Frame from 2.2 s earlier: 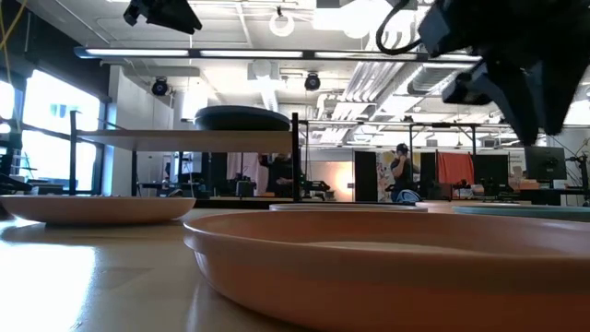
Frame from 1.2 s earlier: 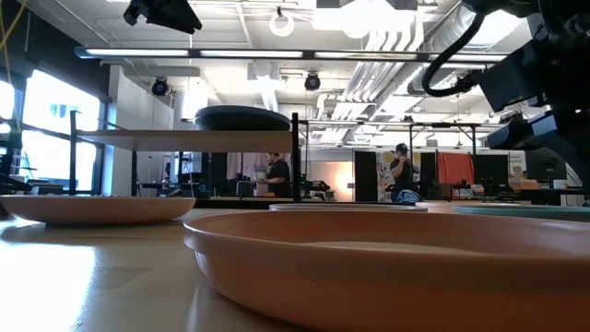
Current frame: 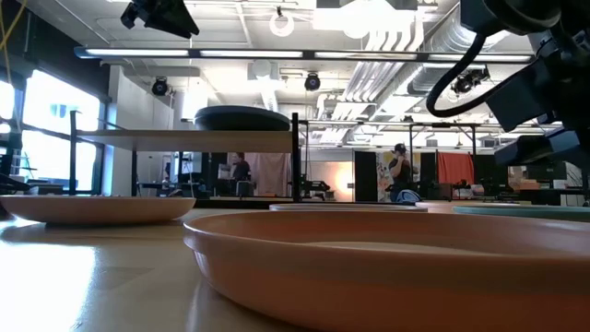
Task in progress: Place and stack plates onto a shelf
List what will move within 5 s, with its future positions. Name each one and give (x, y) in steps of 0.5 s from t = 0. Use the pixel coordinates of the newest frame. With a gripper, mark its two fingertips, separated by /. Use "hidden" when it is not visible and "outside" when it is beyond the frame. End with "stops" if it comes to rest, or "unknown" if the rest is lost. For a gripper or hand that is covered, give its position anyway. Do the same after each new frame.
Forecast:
magenta plate: hidden hidden hidden (405, 79) (328, 59) (316, 46) (313, 58) (318, 73) (320, 82) (318, 83) (311, 74)
robot's left gripper: (192, 37)/(198, 34) (192, 36)/(198, 34) (195, 32)/(201, 29) (195, 32)/(201, 29) (195, 37)/(202, 33) (212, 53)/(219, 47) (244, 53)/(251, 45) (256, 63)/(263, 55) (268, 65)/(275, 57) (268, 74)/(275, 67) (272, 71)/(278, 63)
robot's right gripper: outside outside (520, 111)/(520, 111) (417, 86)/(417, 86) (367, 82)/(367, 82) (350, 71)/(350, 71) (349, 80)/(349, 80) (355, 90)/(355, 90) (357, 94)/(357, 94) (356, 94)/(356, 94) (349, 88)/(349, 88)

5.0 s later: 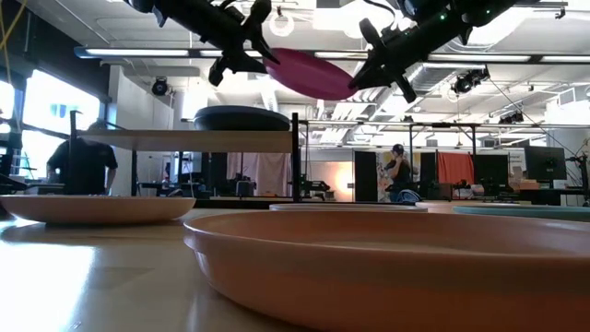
magenta plate: (311, 74) (308, 76) (302, 72) (278, 72) (248, 79) (244, 88) (241, 99) (242, 106) stops
robot's left gripper: (272, 71)/(278, 63) (273, 70)/(275, 68) (274, 69)/(275, 67) (244, 64)/(245, 62) (210, 78)/(211, 77) (207, 91)/(209, 90) (209, 101)/(211, 100) (210, 106)/(212, 105) (212, 105)/(215, 103) (211, 106)/(220, 98) (207, 100)/(216, 92)
robot's right gripper: (349, 88)/(349, 88) (349, 87)/(349, 87) (346, 83)/(350, 89) (350, 68)/(357, 79) stops

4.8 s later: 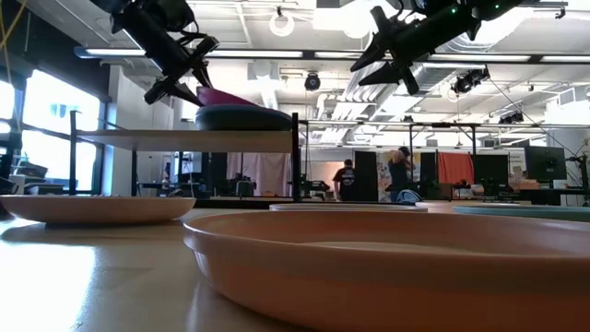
robot's left gripper: (207, 108)/(216, 100) (204, 95)/(213, 87) (191, 105)/(201, 98) (201, 106)/(210, 100) (206, 112)/(216, 106) (189, 86)/(198, 77) (135, 107)/(146, 100) (97, 156)/(109, 152) (76, 176)/(89, 174) (67, 193)/(80, 192) (66, 200)/(80, 198)
robot's right gripper: (351, 72)/(357, 83) (351, 72)/(357, 83) (351, 72)/(357, 83) (351, 72)/(357, 83) (351, 71)/(357, 83) (353, 78)/(360, 89) (356, 82)/(363, 94) stops

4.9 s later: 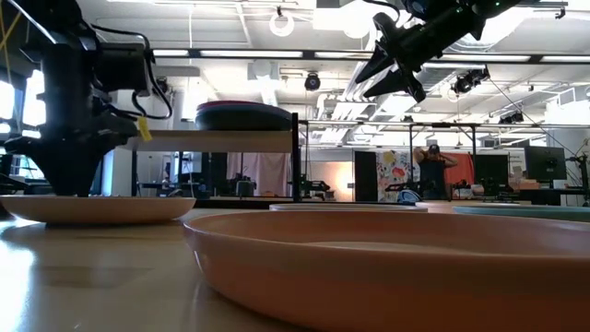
peach plate: (96, 209) (96, 209) (112, 203) (150, 139) (202, 83) (228, 66) (235, 72) (242, 78) (245, 92) (243, 96) (243, 99)
robot's left gripper: (69, 199)/(82, 196) (63, 206)/(72, 205) (77, 196)/(77, 196) (112, 134)/(112, 134) (170, 71)/(170, 71) (201, 61)/(202, 61) (203, 80)/(203, 79) (203, 76)/(204, 75) (206, 94)/(206, 94) (204, 94)/(205, 93) (202, 97)/(203, 97)

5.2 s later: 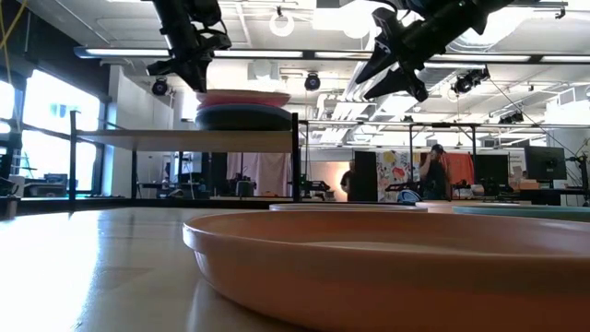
cream plate: (348, 212) (348, 212) (348, 212) (348, 212) (348, 212) (348, 212) (348, 212) (336, 199) (305, 166) (281, 140) (269, 127)
robot's left gripper: (203, 97)/(203, 97) (201, 98)/(206, 96) (205, 78)/(209, 75) (191, 34)/(194, 29) (168, 44)/(169, 38) (165, 59)/(167, 53) (184, 73)/(186, 66) (185, 99)/(188, 93) (186, 110)/(189, 105) (187, 110)/(190, 106) (198, 106)/(201, 101)
robot's right gripper: (356, 84)/(363, 96) (356, 85)/(363, 97) (357, 83)/(363, 96) (373, 102)/(384, 115) (381, 150)/(396, 160) (394, 193)/(411, 197) (402, 219)/(415, 220) (407, 220)/(408, 221) (375, 176)/(375, 176) (336, 119)/(336, 119) (316, 108)/(316, 108)

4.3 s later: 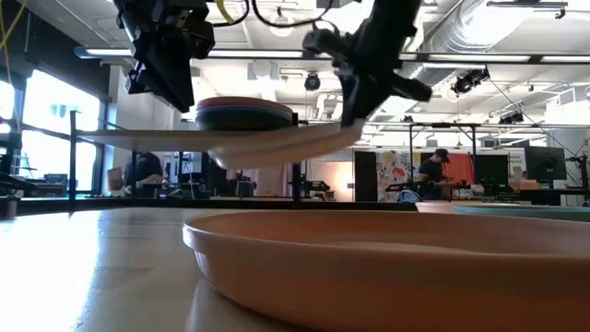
cream plate: (286, 146) (274, 132) (261, 119) (249, 106) (243, 106) (234, 112) (216, 87) (182, 65) (169, 57) (160, 80) (157, 103)
robot's left gripper: (187, 111)/(190, 106) (195, 106)/(199, 101) (197, 107)/(200, 102) (192, 113)/(195, 109) (195, 112)/(195, 112) (193, 113)/(193, 112) (176, 97)/(176, 97) (145, 79)/(145, 79) (128, 54)/(128, 54) (115, 66)/(116, 66) (122, 92)/(122, 92)
robot's right gripper: (345, 133)/(345, 133) (327, 113)/(327, 113) (319, 109)/(319, 109) (311, 104)/(311, 104) (309, 103)/(309, 103) (299, 95)/(303, 98) (279, 64)/(291, 77) (276, 21)/(283, 31) (291, 51)/(298, 57) (302, 68)/(308, 72) (308, 77)/(314, 80)

